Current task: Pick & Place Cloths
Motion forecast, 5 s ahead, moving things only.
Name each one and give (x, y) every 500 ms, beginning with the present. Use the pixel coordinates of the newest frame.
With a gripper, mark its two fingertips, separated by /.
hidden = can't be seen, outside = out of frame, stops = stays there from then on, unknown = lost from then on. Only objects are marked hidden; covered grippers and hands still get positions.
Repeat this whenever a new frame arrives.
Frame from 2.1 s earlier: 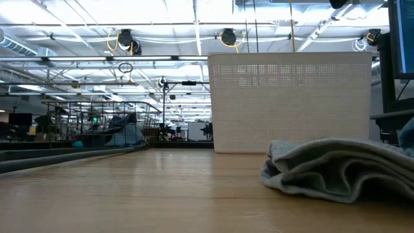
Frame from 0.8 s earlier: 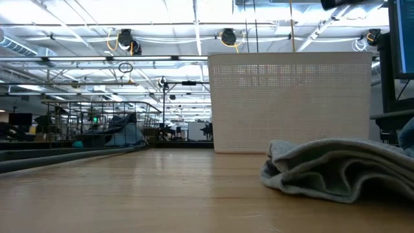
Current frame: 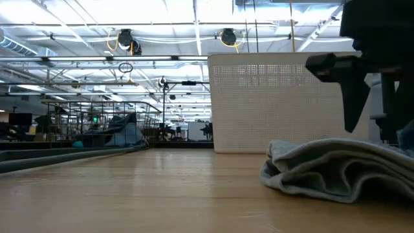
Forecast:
gray cloth: (344, 171) (344, 171) (343, 172) (335, 159) (328, 146) hidden hidden (247, 9) (239, 12) hidden (155, 16)
blue denim garment: (408, 138) (408, 138) (409, 144) (404, 134) (399, 124) (399, 131) (400, 142) stops
robot's right gripper: (386, 149)/(354, 143) (371, 152)/(325, 141) (384, 184)/(340, 171) (378, 185)/(352, 178) (338, 140)/(336, 140) outside outside outside outside outside outside

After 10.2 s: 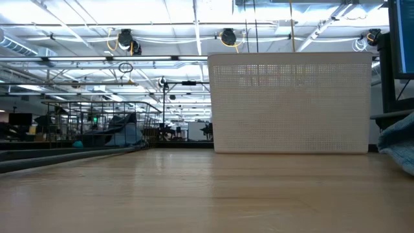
blue denim garment: (400, 142) (400, 142) (395, 154) (379, 134) (364, 113) (327, 61) (334, 26) (351, 18) (357, 21) (338, 11) (330, 13)

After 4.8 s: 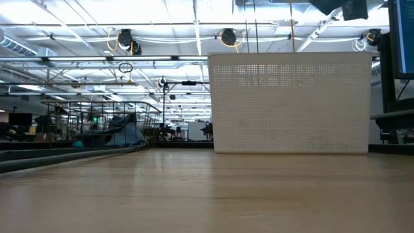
blue denim garment: (340, 6) (315, 23) (290, 41) (274, 52) hidden hidden hidden hidden hidden hidden hidden
robot's left gripper: outside outside outside outside outside (97, 7)/outside (113, 26)/(109, 2) (108, 29)/(103, 7) (101, 33)/(94, 11) (98, 43)/(93, 22) (95, 48)/(87, 26)
robot's right gripper: outside outside (254, 5)/(255, 4) (264, 63)/(265, 62) (264, 86)/(266, 84) (265, 68)/(270, 65) outside/(274, 9) outside/(289, 4) outside/(316, 8) (344, 9)/(330, 30) (348, 19)/(331, 36)

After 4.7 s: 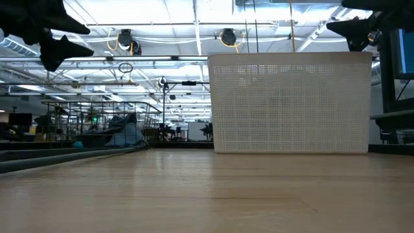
robot's left gripper: (95, 52)/(91, 32) (96, 29)/(83, 7) (99, 42)/(86, 21) (100, 59)/(87, 40) (105, 67)/(97, 51) stops
robot's right gripper: (346, 11)/(331, 32) (347, 20)/(331, 36) (363, 12)/(337, 34) (342, 69)/(326, 83) (343, 80)/(326, 89) stops

